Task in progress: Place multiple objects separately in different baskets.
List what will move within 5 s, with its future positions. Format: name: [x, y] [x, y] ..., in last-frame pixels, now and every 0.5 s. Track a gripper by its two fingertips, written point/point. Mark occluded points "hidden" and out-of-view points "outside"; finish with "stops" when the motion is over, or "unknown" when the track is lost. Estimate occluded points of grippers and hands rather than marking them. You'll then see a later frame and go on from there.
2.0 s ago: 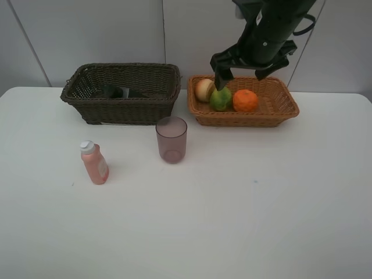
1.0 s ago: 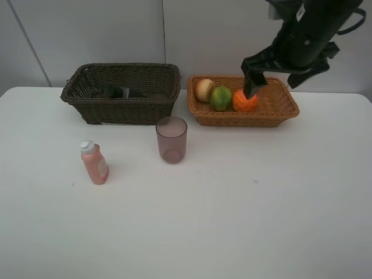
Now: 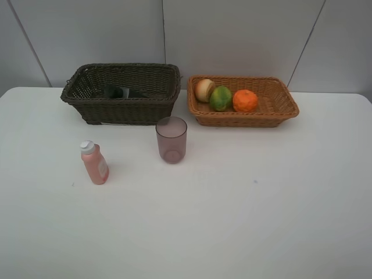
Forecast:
left gripper: outside outside outside outside outside outside outside outside outside [8, 86]/[58, 95] [34, 112]/[79, 119]

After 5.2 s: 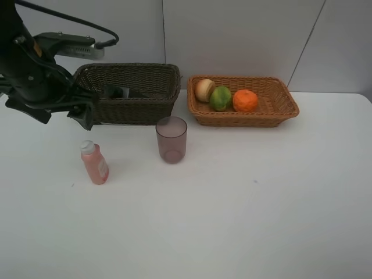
pink bottle with white cap: [95, 163] [95, 163] [95, 163] [95, 163] [96, 163] [97, 157] [99, 107] [89, 54] [87, 64] [94, 81] [100, 92]
left gripper: [45, 123]/[88, 130] [64, 139]/[106, 141] [70, 162]/[111, 161] [78, 162]/[111, 161] [81, 162]/[108, 161] [84, 155]/[105, 155] [84, 104]/[107, 103] [74, 46]/[97, 50] [75, 60]/[94, 62] [85, 79]/[103, 80] [88, 86]/[109, 87]

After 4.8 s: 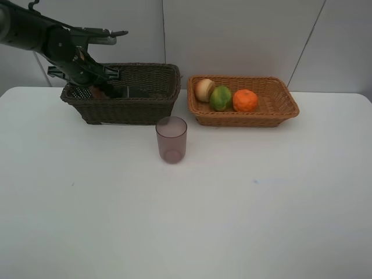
translucent purple cup: [171, 139] [171, 139] [171, 139] [171, 139] [171, 139] [171, 139] [171, 139] [170, 141] [169, 143] [174, 114] [159, 66]
left gripper: [91, 91]/[109, 92] [81, 76]/[110, 76] [89, 74]/[124, 77] [117, 94]/[150, 104] [151, 122]/[179, 138] [162, 137]/[188, 154] [164, 147]/[189, 164] [168, 148]/[184, 159] [169, 148]/[181, 156] [175, 114]/[188, 121] [162, 64]/[174, 69]

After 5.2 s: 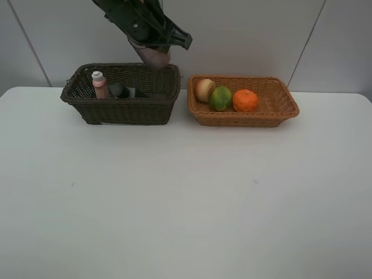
translucent purple cup: [151, 50] [154, 67] [156, 80] [157, 89] [156, 94] stops
left gripper: [153, 48]/[166, 53] [153, 64]/[166, 69] [153, 75]/[166, 80] [151, 82]/[167, 85] [137, 67]/[165, 71] [40, 39]/[86, 43] outside outside outside outside outside

